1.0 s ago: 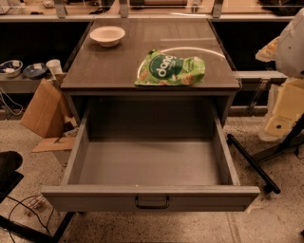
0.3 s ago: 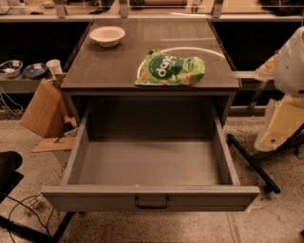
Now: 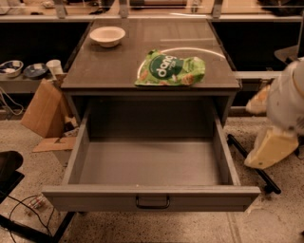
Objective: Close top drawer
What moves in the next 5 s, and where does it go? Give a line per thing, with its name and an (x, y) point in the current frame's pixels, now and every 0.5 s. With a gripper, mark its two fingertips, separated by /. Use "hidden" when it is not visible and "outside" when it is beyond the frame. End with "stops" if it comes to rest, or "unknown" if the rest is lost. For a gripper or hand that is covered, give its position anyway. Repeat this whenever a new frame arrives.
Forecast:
gray drawer with black handle: (151, 156) (151, 156) (151, 156) (151, 156) (151, 156) (151, 151) (152, 147) (151, 142) (152, 139) (152, 137) (152, 133)
robot gripper with yellow fingers: (247, 109)/(247, 163) (235, 158)/(235, 184) (228, 197)/(226, 216) (221, 220)/(219, 233) (209, 208)/(209, 218) (201, 195)/(200, 204) (191, 185)/(190, 196) (188, 180)/(187, 191) (181, 173)/(180, 184) (181, 167)/(180, 179) (182, 160)/(180, 172)

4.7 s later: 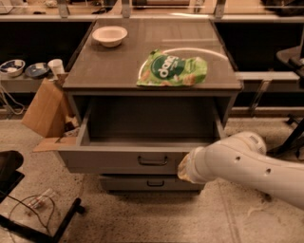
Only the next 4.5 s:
gray drawer with black handle: (152, 136) (152, 131) (152, 126) (151, 122) (151, 121) (151, 120) stops
robot gripper with yellow fingers: (181, 166)/(180, 177) (183, 157)/(180, 169) (185, 149)/(181, 161) (188, 143)/(182, 156) (190, 139)/(183, 155) (191, 136)/(184, 158) (191, 135)/(185, 167) (191, 135)/(187, 171) (192, 138)/(189, 165) (197, 141)/(197, 155)

